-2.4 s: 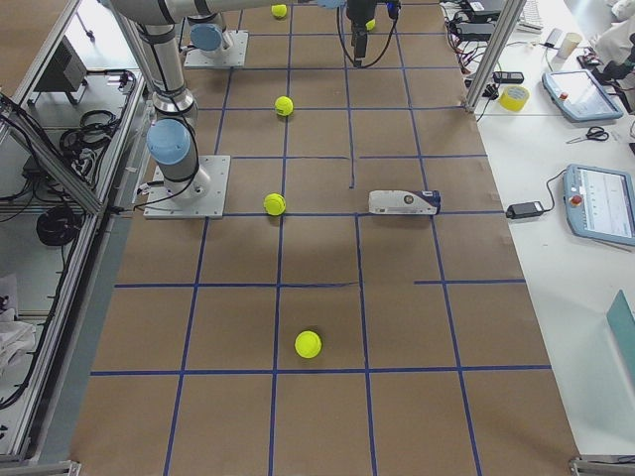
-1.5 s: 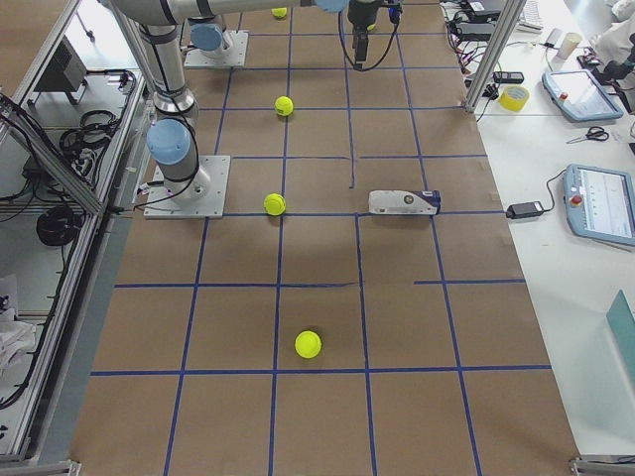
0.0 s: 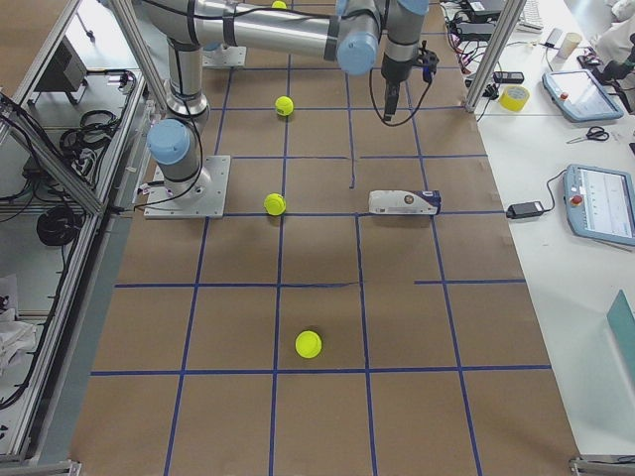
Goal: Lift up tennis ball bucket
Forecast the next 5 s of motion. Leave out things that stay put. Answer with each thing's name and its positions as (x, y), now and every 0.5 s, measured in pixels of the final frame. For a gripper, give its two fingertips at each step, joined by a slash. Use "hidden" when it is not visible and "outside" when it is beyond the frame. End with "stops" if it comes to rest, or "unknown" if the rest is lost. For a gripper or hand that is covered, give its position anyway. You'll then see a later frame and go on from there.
white and blue tennis ball can: (404, 202) (404, 202) (404, 202) (404, 202) (404, 202) (404, 202) (404, 193) (405, 182) (399, 152) (390, 129) (380, 106)
robot's right gripper: (388, 101)/(387, 122) (412, 156)/(409, 178) (419, 172)/(416, 193) (416, 185)/(414, 206) (411, 196)/(409, 217) (410, 198)/(409, 219) (409, 198)/(410, 215) (408, 177)/(412, 193) (398, 147)/(409, 160) (387, 113)/(401, 122) (377, 95)/(394, 101)

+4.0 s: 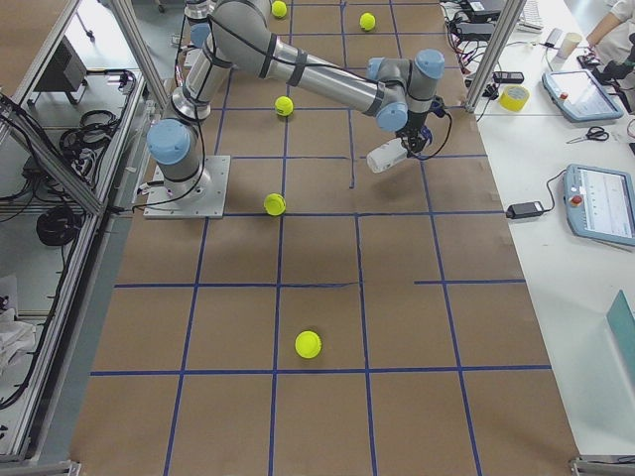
white and blue tennis ball can: (399, 150) (389, 127) (379, 104) (370, 86) (363, 83) (356, 81) stops
robot's right gripper: (398, 145)/(408, 157) (386, 111)/(400, 120) (376, 94)/(393, 99) (358, 77)/(375, 79) (346, 74)/(362, 73) (342, 75)/(359, 74) (342, 78)/(361, 77) (340, 79)/(361, 77) (341, 72)/(363, 70) (345, 63)/(369, 64) (364, 61)/(389, 66)

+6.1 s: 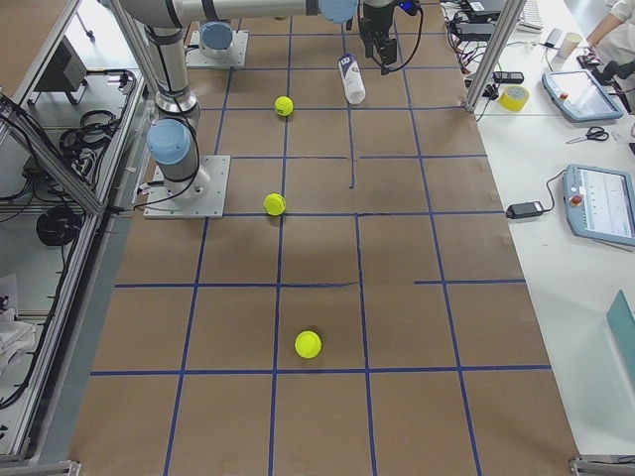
white and blue tennis ball can: (352, 79) (352, 79) (352, 79) (352, 79) (352, 79) (353, 78) (355, 76) (357, 74) (366, 69) (377, 64) (378, 61)
robot's left gripper: (348, 30)/(349, 27) (347, 48)/(349, 42) (343, 58)/(347, 51) (343, 60)/(348, 53) (345, 63)/(349, 54) (345, 64)/(349, 57) (347, 63)/(348, 62) (353, 56)/(353, 56) (368, 48)/(368, 48) (380, 40)/(380, 40) (385, 38)/(385, 38)
robot's right gripper: (370, 58)/(385, 74) (368, 59)/(373, 77) (369, 61)/(368, 79) stops

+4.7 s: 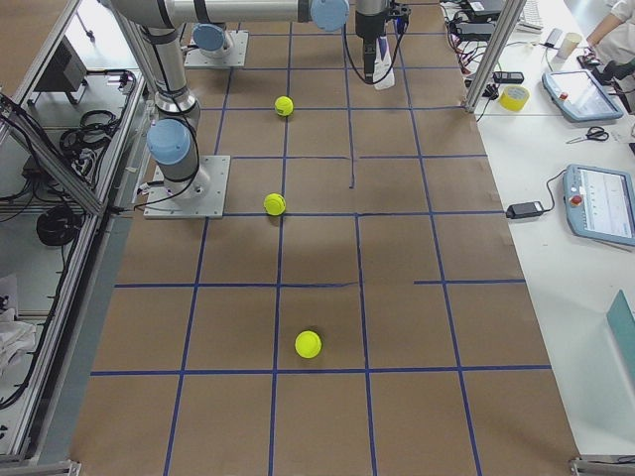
white and blue tennis ball can: (382, 62) (374, 61) (366, 59) (363, 57) (365, 56) stops
robot's left gripper: (383, 38)/(383, 38) (384, 38)/(384, 38) (370, 39)/(370, 39) (368, 37)/(368, 37) (372, 38)/(372, 38) (372, 41)/(372, 41) (372, 32)/(374, 43) (371, 25)/(373, 37) (365, 2)/(367, 14) outside outside

